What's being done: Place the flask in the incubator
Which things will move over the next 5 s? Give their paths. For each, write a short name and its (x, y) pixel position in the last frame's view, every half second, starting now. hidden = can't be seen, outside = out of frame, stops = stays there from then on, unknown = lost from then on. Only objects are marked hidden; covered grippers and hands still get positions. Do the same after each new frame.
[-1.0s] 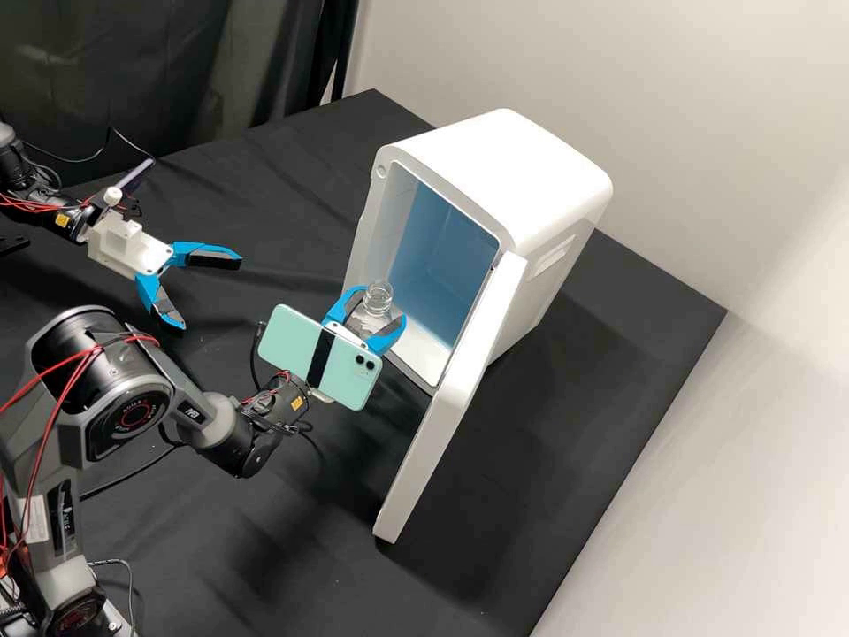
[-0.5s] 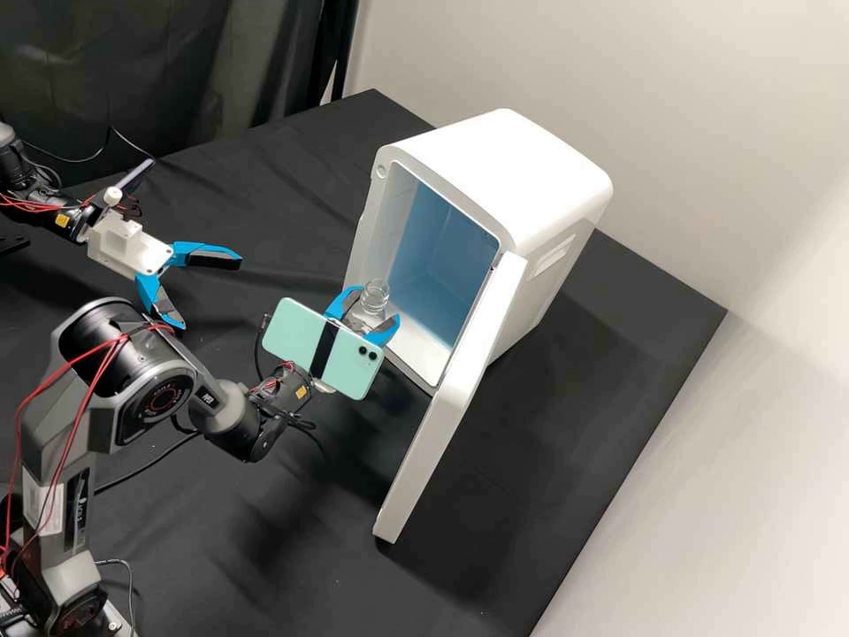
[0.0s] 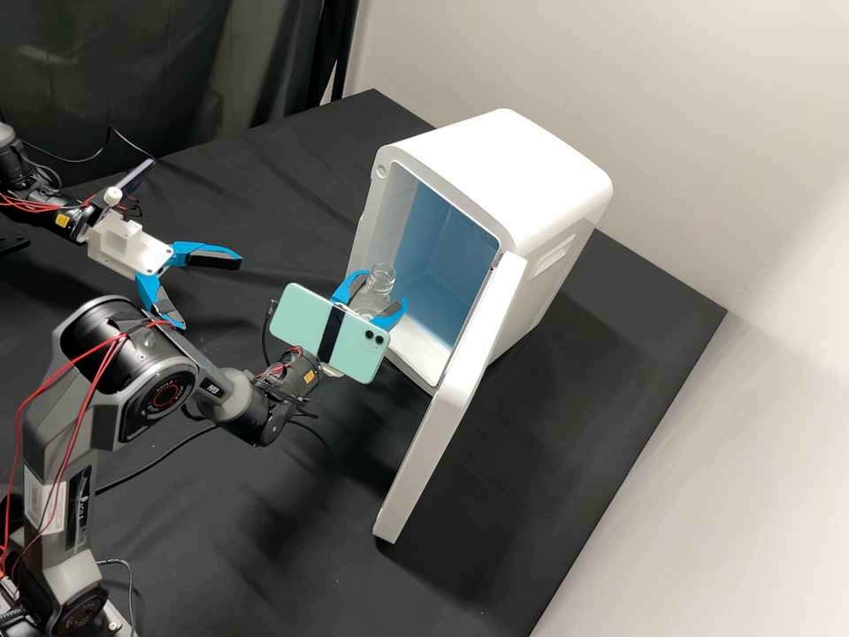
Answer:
clear glass flask: (374, 295) (379, 281) (380, 279) (386, 280) (388, 286) (396, 277) (406, 274) (412, 266) (421, 257) (426, 261) (433, 264)
robot's right gripper: (386, 318) (393, 303) (393, 303) (400, 306) (401, 313) (410, 302) (421, 297) (426, 294) (438, 282) (443, 288) (451, 288)

